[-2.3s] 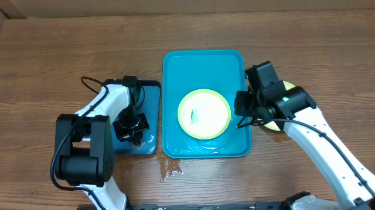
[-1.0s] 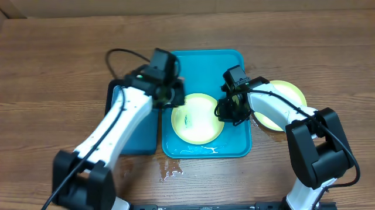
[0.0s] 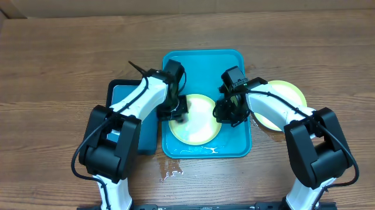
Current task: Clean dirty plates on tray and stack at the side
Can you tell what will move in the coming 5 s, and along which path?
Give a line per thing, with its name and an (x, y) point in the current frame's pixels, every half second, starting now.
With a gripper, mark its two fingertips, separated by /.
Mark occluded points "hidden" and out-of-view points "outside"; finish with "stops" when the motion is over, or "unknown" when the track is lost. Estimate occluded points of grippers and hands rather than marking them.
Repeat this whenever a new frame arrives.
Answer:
yellow plate: (195, 119) (196, 121) (195, 118) (195, 116) (196, 120) (196, 121) (196, 121) (197, 121) (172, 96) (133, 103) (126, 104)
dark green sponge: (180, 116) (207, 126) (191, 118) (185, 110) (201, 115) (184, 118) (160, 120) (138, 125) (134, 131) (134, 131) hidden
robot's left gripper: (182, 118)/(183, 118) (209, 131)/(209, 131) (172, 130)/(173, 130) (186, 109)/(187, 109) (208, 116)/(208, 116) (174, 127)/(174, 127) (139, 110)/(140, 110) (128, 132)/(133, 130) (95, 111)/(129, 96) (77, 128)/(114, 112) (78, 130)/(115, 114)
robot's right gripper: (221, 121)/(221, 121) (222, 122)/(222, 122) (220, 122)/(220, 122) (221, 121)/(221, 121) (222, 121)/(222, 121) (222, 122)/(222, 122) (222, 122)/(222, 122) (222, 122)/(222, 122) (210, 87)/(210, 87) (159, 93)/(159, 93) (155, 101)/(155, 101)

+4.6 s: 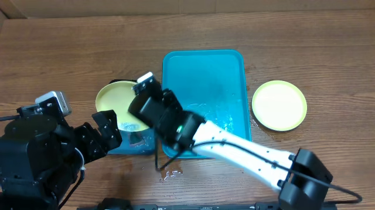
yellow plate: (125, 106) (126, 103) (128, 100) (129, 96) (157, 79) (212, 76) (272, 94) (279, 105) stops
robot's right gripper: (158, 94)/(158, 94) (157, 99)/(158, 99) (162, 96)/(162, 96) (162, 96)/(162, 96) (176, 90)/(176, 90) (255, 70)/(255, 70) (300, 118)/(300, 118) (287, 102)/(300, 112) (247, 127)/(272, 119) (268, 99)/(302, 90) (278, 122)/(310, 119)

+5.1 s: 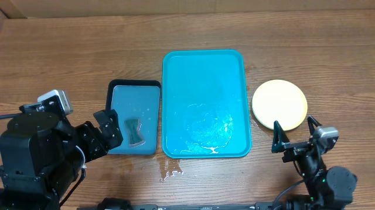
robot's left gripper: (79, 130)/(115, 114) (79, 130)/(116, 113) (79, 130)/(116, 113) (76, 116)/(113, 100) (98, 95)/(133, 96) (110, 116)/(141, 120) (118, 123)/(146, 125) stops
robot's right gripper: (276, 122)/(308, 118) (260, 124)/(289, 114) (258, 126)/(286, 116) stops

